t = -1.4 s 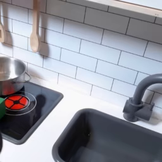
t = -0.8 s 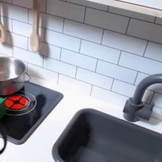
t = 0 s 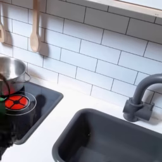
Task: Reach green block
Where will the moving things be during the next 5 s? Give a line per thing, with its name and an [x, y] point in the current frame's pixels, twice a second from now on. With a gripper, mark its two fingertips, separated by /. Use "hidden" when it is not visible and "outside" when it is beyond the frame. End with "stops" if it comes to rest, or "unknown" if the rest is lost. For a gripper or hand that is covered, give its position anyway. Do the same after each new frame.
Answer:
black robot gripper: [0, 159]/[0, 153] [1, 139]/[0, 133] [0, 120]/[0, 114] [0, 110]/[0, 104] [0, 104]/[0, 99] [1, 103]/[0, 98] [8, 103]/[0, 98] [9, 107]/[0, 102] [9, 113]/[0, 107] [9, 117]/[0, 111] [10, 121]/[0, 115]

